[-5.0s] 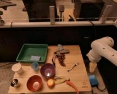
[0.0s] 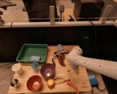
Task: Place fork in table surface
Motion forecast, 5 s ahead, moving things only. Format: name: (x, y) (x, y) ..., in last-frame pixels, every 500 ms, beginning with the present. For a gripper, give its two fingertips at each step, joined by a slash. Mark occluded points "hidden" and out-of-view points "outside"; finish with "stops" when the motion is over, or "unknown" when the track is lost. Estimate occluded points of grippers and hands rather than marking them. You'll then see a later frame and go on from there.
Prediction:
robot's right gripper: (76, 73)/(68, 63) (74, 74)/(65, 65) (73, 75)/(62, 66) (72, 75)/(60, 68) (71, 75)/(59, 70) (72, 75)/(61, 68) (79, 72)/(69, 64) (75, 69)/(66, 61) (73, 68)/(67, 61) (72, 66)/(70, 64) (71, 65)/(71, 64)

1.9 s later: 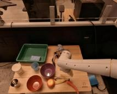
robot's right gripper: (71, 75)/(59, 69) (71, 75)/(59, 69) (78, 72)/(68, 64) (77, 70)/(68, 62) (74, 68)/(66, 60) (72, 66)/(70, 63) (71, 65)/(71, 64) (71, 65)/(71, 64) (71, 65)/(70, 64) (72, 65)/(70, 63) (72, 65)/(71, 64)

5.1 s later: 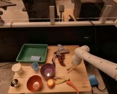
metal fork: (73, 66) (73, 67) (73, 69) (73, 70) (74, 70) (73, 69) (73, 66) (73, 67) (73, 69) (73, 70) (73, 70)
robot's right gripper: (72, 66)/(71, 65) (73, 67)/(71, 65) (72, 68)/(72, 67) (72, 69)/(71, 68) (73, 70)/(72, 69) (72, 68)/(72, 67) (72, 65)/(71, 64) (74, 67)/(70, 64) (77, 71)/(68, 64) (77, 72)/(68, 64) (77, 71)/(68, 63)

